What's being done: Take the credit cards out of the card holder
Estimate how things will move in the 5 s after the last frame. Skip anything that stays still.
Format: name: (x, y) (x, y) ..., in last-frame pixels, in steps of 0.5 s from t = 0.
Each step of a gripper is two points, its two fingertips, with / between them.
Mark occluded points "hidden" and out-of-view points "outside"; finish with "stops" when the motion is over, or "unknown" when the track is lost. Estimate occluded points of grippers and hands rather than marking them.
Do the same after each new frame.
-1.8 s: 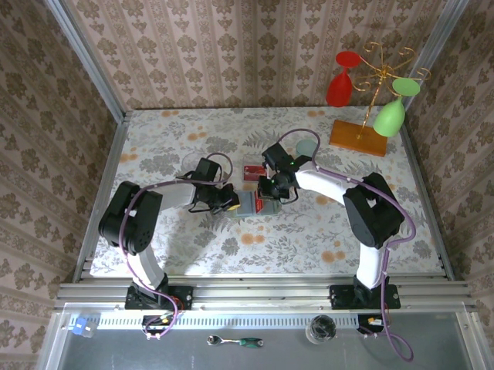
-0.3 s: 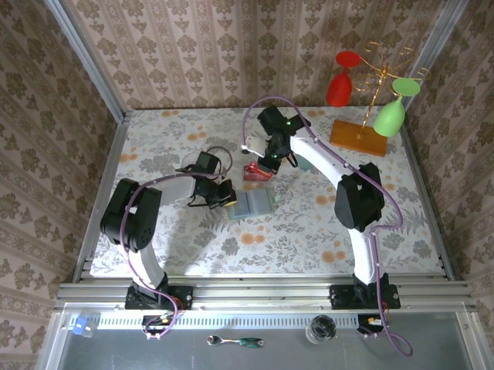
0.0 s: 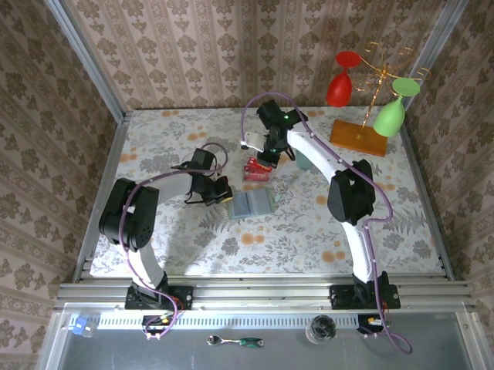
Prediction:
robot's right gripper: (262, 162)/(262, 162) (259, 162)/(260, 159) (261, 167)/(263, 163) (255, 176)/(259, 171) (256, 179)/(261, 177) (251, 188)/(255, 188) (242, 192)/(248, 193) (241, 197)/(247, 199) (238, 200)/(243, 202) (237, 201)/(242, 202) (241, 200)/(247, 202)

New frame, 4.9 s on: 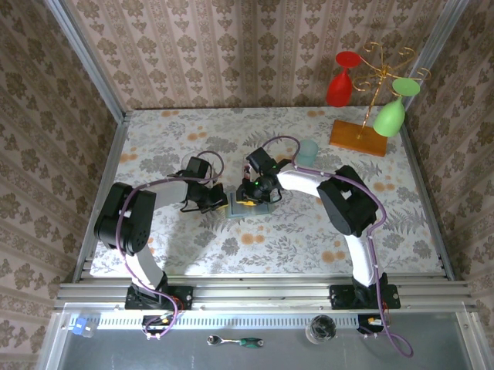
robot's left gripper: (226, 204)/(226, 204) (225, 204)/(226, 204) (227, 200)/(228, 200) (237, 200)/(240, 198) (236, 203)/(239, 201) (238, 203)/(241, 201) (240, 202)/(242, 200) (246, 197)/(248, 196) (254, 195)/(257, 193) (259, 193)/(263, 191) (251, 196)/(255, 193)
robot's right gripper: (239, 200)/(245, 202) (245, 201)/(251, 202) (246, 201)/(251, 203) (246, 201)/(251, 203) (246, 201)/(251, 203) (246, 201)/(251, 203) (248, 198)/(253, 200) (257, 190)/(262, 192) (264, 190)/(269, 192) (266, 189)/(271, 191) (262, 189)/(267, 192)

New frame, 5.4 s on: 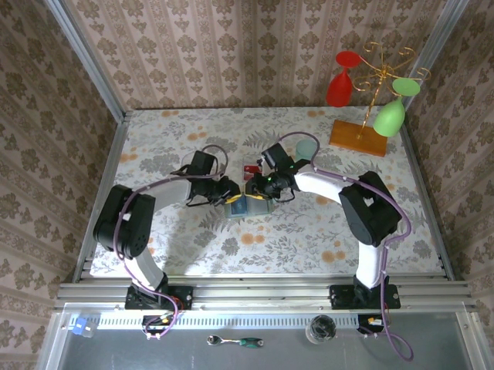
robot's left gripper: (237, 197)/(240, 194) (231, 200)/(232, 199) (229, 202)/(229, 202) (229, 202)/(229, 202) (229, 202)/(229, 202) (229, 202)/(229, 202) (229, 202)/(229, 202) (229, 203)/(229, 203) (229, 201)/(229, 201) (234, 207)/(234, 206) (229, 205)/(230, 205)
robot's right gripper: (247, 193)/(252, 195) (242, 196)/(247, 198) (241, 197)/(246, 199) (241, 197)/(246, 199) (241, 200)/(246, 202) (241, 201)/(245, 203) (241, 201)/(246, 203) (243, 201)/(249, 202) (244, 199)/(250, 200) (247, 201)/(255, 203) (247, 204)/(255, 206)

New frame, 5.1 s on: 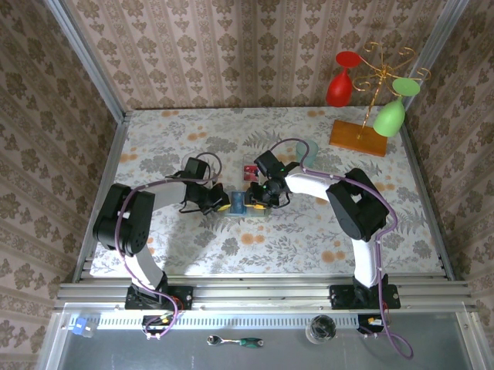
blue credit card: (239, 203) (239, 203) (239, 203) (239, 203) (239, 203) (239, 203) (239, 203) (239, 203) (239, 202) (241, 201) (248, 202)
robot's right gripper: (247, 204)/(254, 205) (243, 199)/(249, 200) (241, 198)/(247, 200) (242, 200)/(248, 202) (242, 200)/(248, 202) (242, 200)/(248, 202) (243, 201)/(249, 203) (243, 201)/(248, 202) (245, 200)/(247, 201) (244, 198)/(246, 199) (254, 198)/(255, 198)

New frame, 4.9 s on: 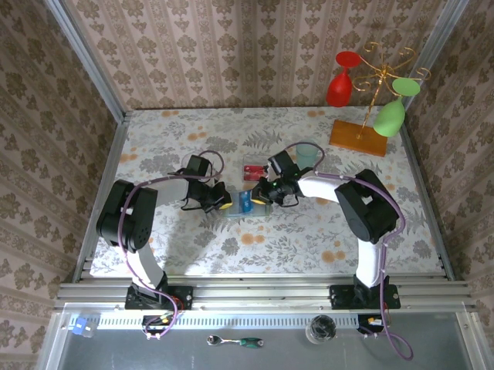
blue credit card: (246, 202) (257, 201) (266, 190) (266, 171) (259, 152) (258, 156) (257, 160) stops
robot's left gripper: (231, 204)/(231, 204) (232, 204)/(232, 204) (228, 198)/(228, 198) (223, 195)/(223, 195) (222, 191)/(222, 191) (221, 191)/(221, 191) (221, 191)/(221, 191) (221, 191)/(221, 191) (223, 192)/(223, 192) (227, 195)/(228, 195) (226, 205)/(227, 205)
robot's right gripper: (252, 198)/(253, 199) (261, 197)/(261, 197) (269, 184)/(269, 184) (267, 165)/(267, 165) (262, 148)/(262, 148) (262, 151)/(263, 149) (261, 152)/(262, 149) (258, 146)/(260, 143) (255, 157)/(257, 154) (250, 165)/(253, 163) (244, 185)/(247, 186)

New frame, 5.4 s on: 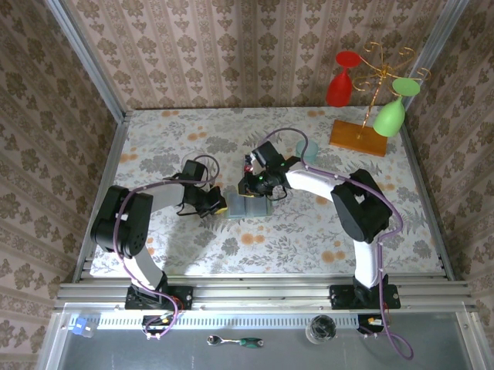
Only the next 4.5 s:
robot's left gripper: (226, 208)/(226, 208) (226, 207)/(226, 207) (226, 208)/(226, 208) (226, 208)/(226, 208) (225, 208)/(225, 208) (225, 208)/(225, 208) (227, 201)/(227, 201) (234, 199)/(237, 197) (235, 202)/(239, 200) (238, 201)/(242, 198)
robot's right gripper: (240, 192)/(243, 193) (238, 197)/(242, 198) (236, 198)/(242, 200) (236, 202)/(241, 204) (240, 203)/(246, 204) (245, 203)/(250, 204) stops

